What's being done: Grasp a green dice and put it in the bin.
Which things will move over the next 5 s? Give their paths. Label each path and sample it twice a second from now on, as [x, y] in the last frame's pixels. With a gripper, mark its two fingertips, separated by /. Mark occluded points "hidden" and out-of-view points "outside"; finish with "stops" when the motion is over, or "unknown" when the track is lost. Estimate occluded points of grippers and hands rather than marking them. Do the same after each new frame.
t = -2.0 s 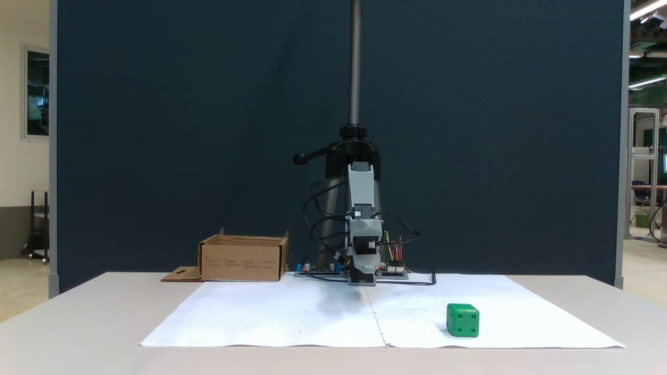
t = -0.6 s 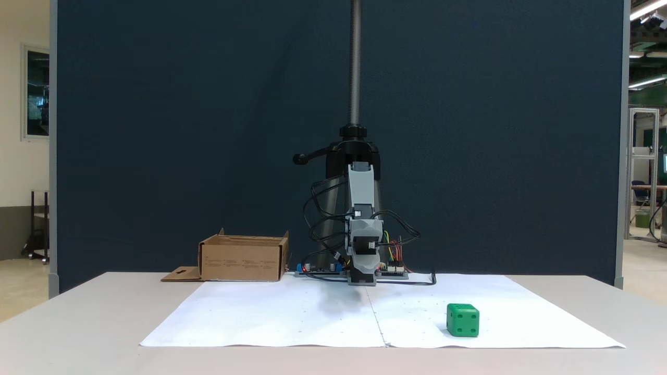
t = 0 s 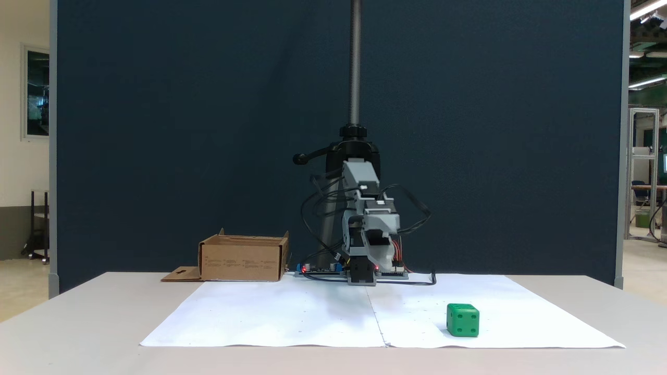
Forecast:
green dice: [463, 320] [463, 320] [463, 320] [463, 320] [463, 320] [463, 320] [463, 321] [464, 321] [463, 320] [462, 319] [451, 311]
gripper: [398, 225]/[395, 255] [425, 256]/[414, 271] [465, 255]/[455, 263] [487, 306]/[477, 304] [488, 319]/[478, 314] [485, 327]/[476, 322] [479, 333]/[471, 327] [480, 336]/[473, 330] [477, 341]/[471, 334] stops

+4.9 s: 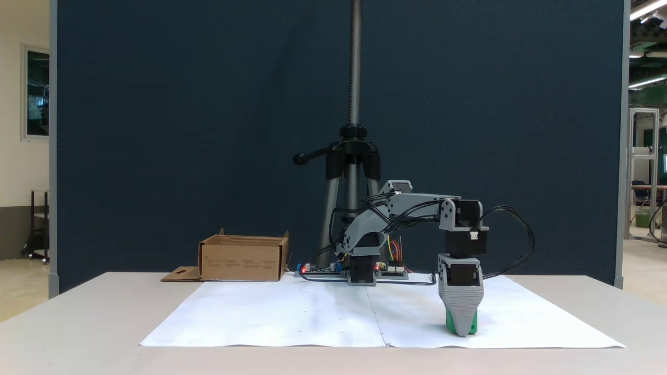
green dice: [462, 318] [408, 282] [335, 240] [231, 200] [213, 193] [231, 210] [237, 217] hidden hidden hidden hidden
gripper: [479, 341]/[474, 336] [460, 328]/[458, 325] [315, 246]/[329, 253] [201, 198]/[217, 208] [190, 187]/[202, 196] [213, 208]/[225, 214] [219, 218]/[230, 222] [207, 216]/[233, 223] [204, 160]/[229, 178] [230, 161]/[249, 187] [342, 229]/[341, 250]

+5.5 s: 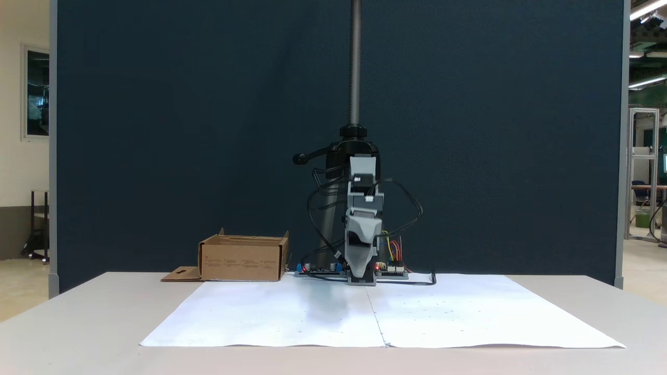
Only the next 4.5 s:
gripper: [371, 234]/[364, 260] [370, 226]/[364, 258] [371, 225]/[365, 259] [371, 202]/[365, 238] [371, 202]/[365, 237] [370, 202]/[365, 238] [371, 187]/[365, 222] [371, 183]/[366, 218] stops

